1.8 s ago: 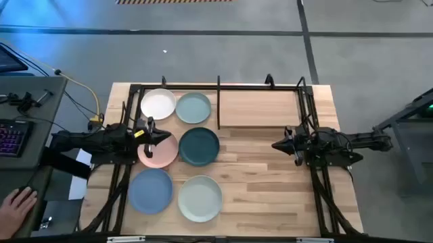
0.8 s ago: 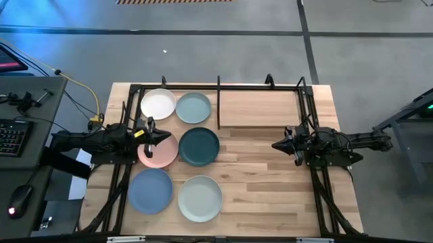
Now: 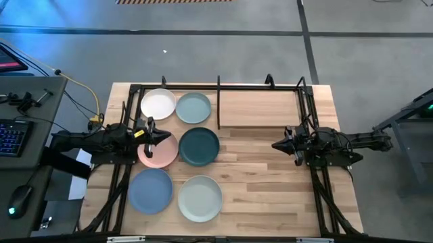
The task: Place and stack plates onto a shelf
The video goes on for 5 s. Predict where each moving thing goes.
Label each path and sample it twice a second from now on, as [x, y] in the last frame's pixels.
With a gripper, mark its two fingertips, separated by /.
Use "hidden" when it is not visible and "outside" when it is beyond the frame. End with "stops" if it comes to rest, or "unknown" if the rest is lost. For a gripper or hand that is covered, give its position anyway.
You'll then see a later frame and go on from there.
dark teal plate: [199, 146] [199, 146] [199, 146] [199, 146] [199, 146] [199, 146] [199, 147] [200, 149] [208, 153] [230, 154] [247, 135]
robot's right gripper: [272, 146]/[272, 146] [272, 146]/[272, 146] [272, 141]/[272, 141] [271, 127]/[271, 127] [232, 145]/[237, 145] [212, 150]/[220, 150] [217, 148]/[221, 147] [220, 146]/[221, 146] [224, 145]/[224, 145] [245, 139]/[245, 139] [266, 134]/[266, 134]

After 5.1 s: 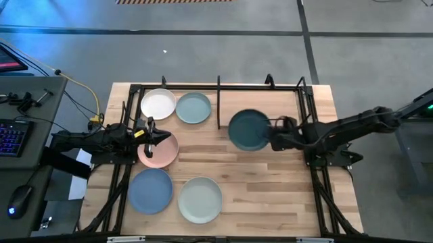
dark teal plate: [250, 130] [250, 113] [247, 109] [245, 110] [244, 110] [244, 110] [244, 110] [244, 110] [246, 110] [255, 109] [256, 109]
robot's right gripper: [270, 133]/[270, 133] [266, 123]/[266, 123] [262, 119]/[262, 119] [260, 118]/[261, 118] [264, 117]/[267, 119] [254, 107]/[255, 107] [253, 106]/[253, 106] [258, 107]/[258, 107] [265, 110]/[265, 110] [278, 109]/[278, 109] [279, 105]/[279, 105]

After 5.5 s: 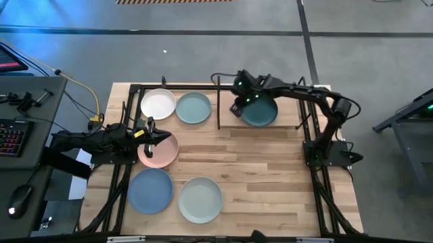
dark teal plate: [258, 109] [262, 108] [267, 107] [272, 106] [275, 106] [275, 106] [275, 106] [275, 106] [277, 107] stops
robot's right gripper: [235, 105]/[235, 105] [236, 108]/[236, 108] [241, 109]/[241, 109] [253, 107]/[253, 107] [255, 100]/[255, 100] [251, 98]/[251, 98] [253, 98]/[253, 98] [252, 99]/[252, 99] [256, 100]/[256, 100] [259, 100]/[259, 100] [254, 95]/[254, 95]

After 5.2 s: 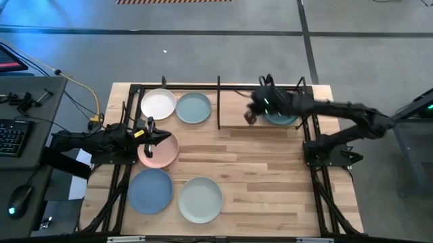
pink plate: [158, 149] [158, 149] [158, 149] [158, 149] [158, 149] [158, 149] [158, 149] [158, 149] [159, 145] [161, 142] [178, 127]
robot's left gripper: [171, 135]/[171, 135] [171, 135]/[171, 135] [171, 134]/[171, 134] [165, 126]/[165, 126] [171, 123]/[171, 127] [165, 150]/[170, 153] [169, 162]/[175, 165] [168, 160]/[174, 164] [171, 162]/[172, 162] [171, 153]/[171, 153] [180, 144]/[180, 144]
robot's right gripper: [247, 107]/[247, 107] [241, 135]/[241, 135] [241, 136]/[241, 136] [242, 131]/[242, 131] [242, 128]/[242, 128] [241, 137]/[241, 137] [241, 138]/[241, 138] [241, 136]/[241, 136] [241, 135]/[241, 135] [241, 135]/[241, 135] [243, 112]/[243, 112]

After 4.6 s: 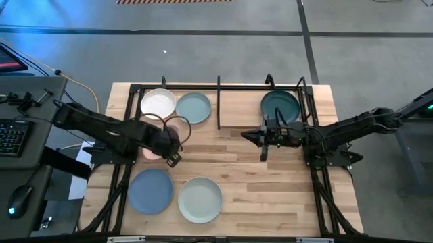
pink plate: [161, 142] [185, 121] [213, 99] [228, 96] [234, 97] [234, 96] [233, 95] [232, 95] [232, 95] [233, 95] [234, 102]
robot's left gripper: [172, 151]/[172, 151] [182, 140]/[182, 140] [212, 115]/[212, 115] [226, 116]/[226, 116] [228, 118]/[228, 118] [228, 116]/[228, 116] [228, 115]/[228, 115] [229, 115]/[228, 116] [230, 114]/[229, 118] [230, 106]/[229, 111] [229, 100]/[229, 105]
robot's right gripper: [241, 134]/[241, 134] [243, 108]/[243, 108] [250, 92]/[250, 92] [270, 97]/[274, 96] [254, 95]/[258, 97] [249, 97]/[252, 101] [250, 98]/[251, 99] stops

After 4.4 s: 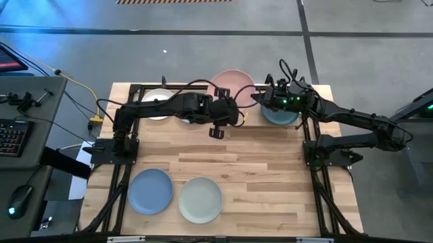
pink plate: [233, 93] [234, 100] [235, 107] [244, 106] [251, 104] [241, 103] [237, 103] stops
robot's left gripper: [229, 108]/[228, 113] [230, 101]/[230, 106] [213, 92]/[214, 98] [186, 77]/[189, 82] [181, 91]/[183, 95] [178, 85]/[180, 90] [178, 85]/[181, 90] [180, 90]/[182, 94] [189, 112]/[189, 115] [185, 112]/[186, 115] [160, 112]/[165, 116]
robot's right gripper: [251, 96]/[252, 97] [251, 96]/[252, 97] [253, 94]/[253, 94] [261, 93]/[261, 93] [267, 91]/[267, 91] [254, 92]/[254, 92] [256, 96]/[256, 96] [257, 85]/[257, 85] [247, 108]/[247, 108] [248, 105]/[248, 105] [243, 106]/[246, 103]

